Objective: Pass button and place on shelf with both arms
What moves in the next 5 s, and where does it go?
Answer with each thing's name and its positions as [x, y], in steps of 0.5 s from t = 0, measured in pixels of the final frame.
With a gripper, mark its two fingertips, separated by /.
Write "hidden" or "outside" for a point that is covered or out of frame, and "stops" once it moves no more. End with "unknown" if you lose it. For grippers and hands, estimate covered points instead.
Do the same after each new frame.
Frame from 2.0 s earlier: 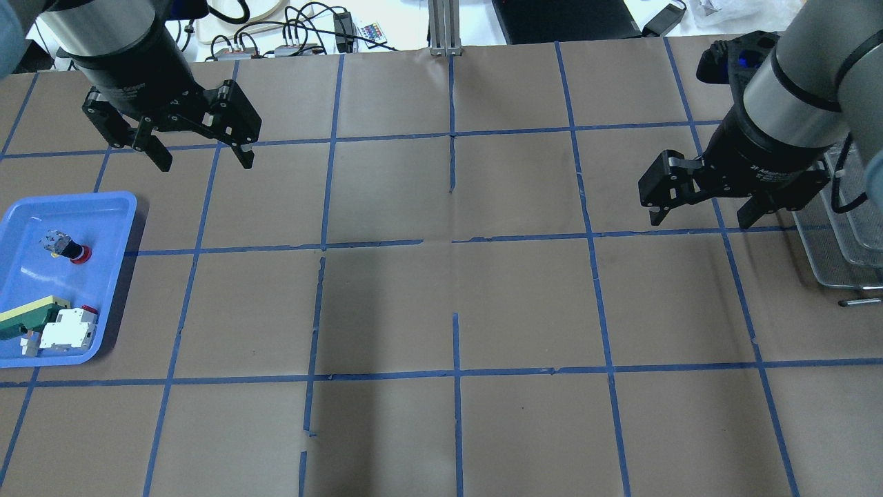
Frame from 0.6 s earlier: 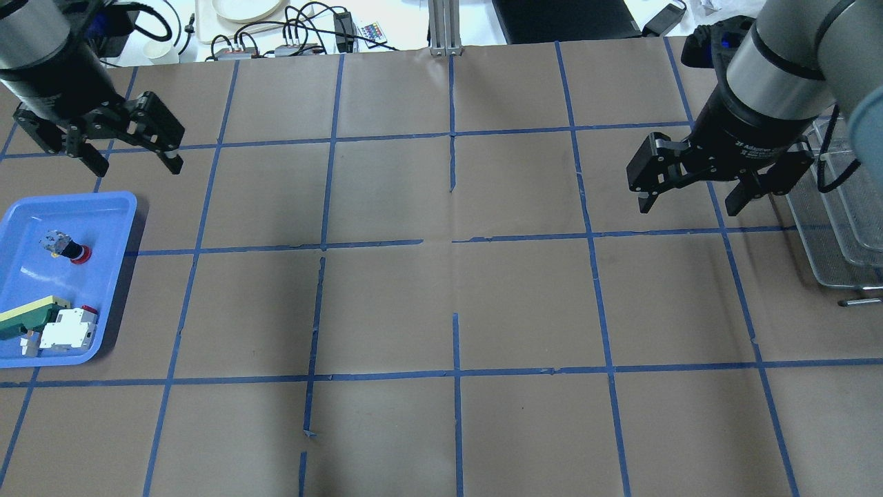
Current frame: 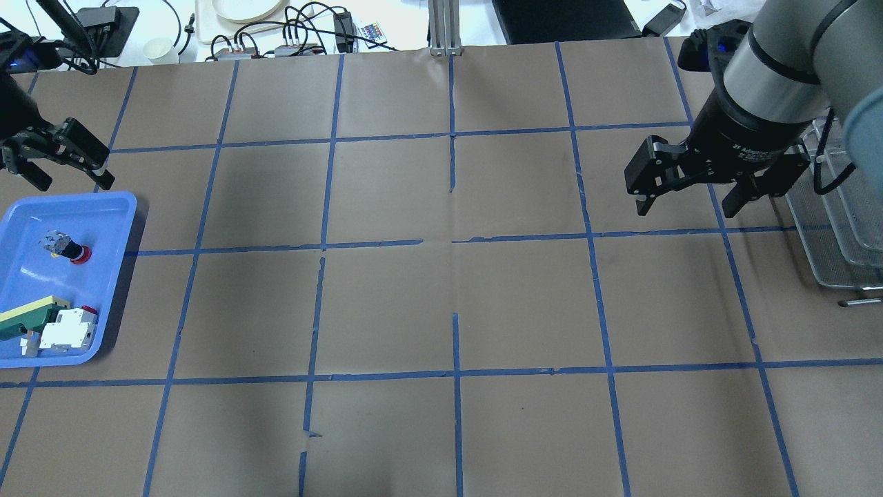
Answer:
red push button: [66, 247] [66, 247] [66, 247] [66, 247] [66, 247] [66, 247] [66, 248] [69, 248] [118, 227] [226, 210] [340, 194]
robot's left gripper: [50, 186]/[108, 185] [36, 178]/[87, 184] [5, 191]/[47, 204] [20, 214]/[59, 227] [34, 227]/[70, 241] [41, 232]/[74, 246] [48, 241]/[67, 250] [37, 243]/[50, 248] [102, 221]/[114, 223] [213, 215]/[222, 211] [323, 198]/[328, 188]
robot's right gripper: [644, 209]/[724, 211] [642, 207]/[721, 210] [642, 206]/[721, 209] [643, 205]/[722, 209] [646, 203]/[726, 206] [645, 201]/[725, 205] [645, 201]/[725, 205] [637, 189]/[716, 203] [637, 177]/[712, 205] [611, 151]/[665, 205] [587, 119]/[616, 191]

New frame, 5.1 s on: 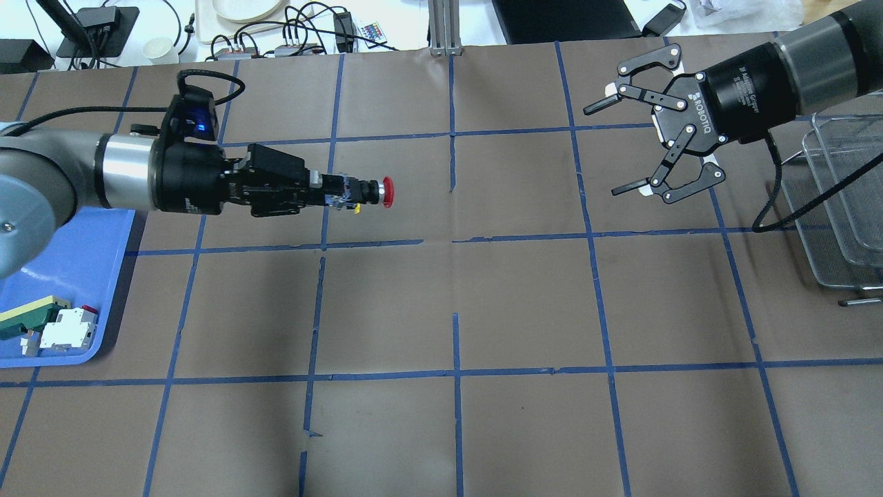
red push button: [359, 192] [422, 185] [454, 183] [464, 181] [474, 179] stops
robot's left gripper: [339, 198]/[342, 187] [408, 190]/[409, 176] [438, 195]/[439, 183] [443, 198]/[445, 185] [455, 190]/[456, 176] stops
robot's right gripper: [586, 117]/[612, 190] [572, 118]/[586, 192] [554, 114]/[558, 185] [525, 133]/[533, 203] [504, 147]/[515, 217] [499, 149]/[511, 218] [499, 156]/[513, 228] [497, 148]/[510, 220] [494, 143]/[505, 216] [488, 154]/[499, 224] [483, 168]/[488, 204]

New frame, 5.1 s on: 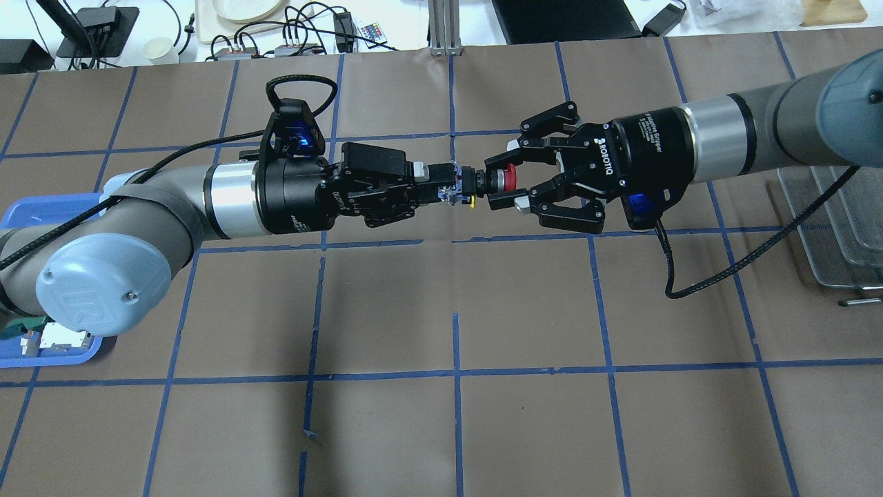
red push button: [477, 182] [479, 181] [486, 184] [598, 183] [744, 181] [818, 179] hidden hidden hidden hidden hidden
robot's left gripper: [458, 189]/[458, 175] [458, 190]/[458, 176] [451, 204]/[450, 163] [415, 209]/[429, 167] [334, 183]/[368, 150] [226, 152]/[285, 134] [149, 147]/[223, 137] [148, 140]/[224, 131] [148, 134]/[224, 125] stops
robot's right gripper: [482, 170]/[487, 202] [484, 168]/[488, 199] [487, 168]/[492, 199] [574, 162]/[584, 194] [735, 170]/[759, 196] [873, 150]/outside outside outside outside outside outside

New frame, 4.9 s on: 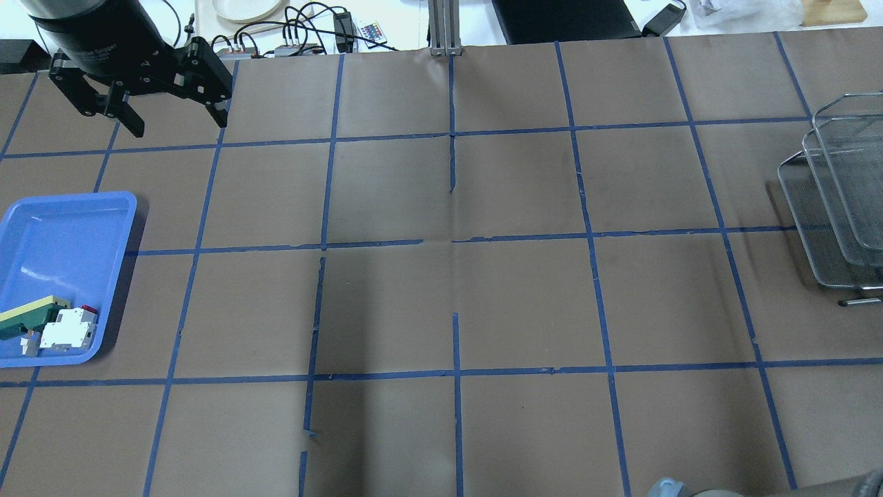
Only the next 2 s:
robot's right gripper: outside outside [770, 156]/[858, 157] [651, 204]/[735, 202] [637, 217]/[722, 216]

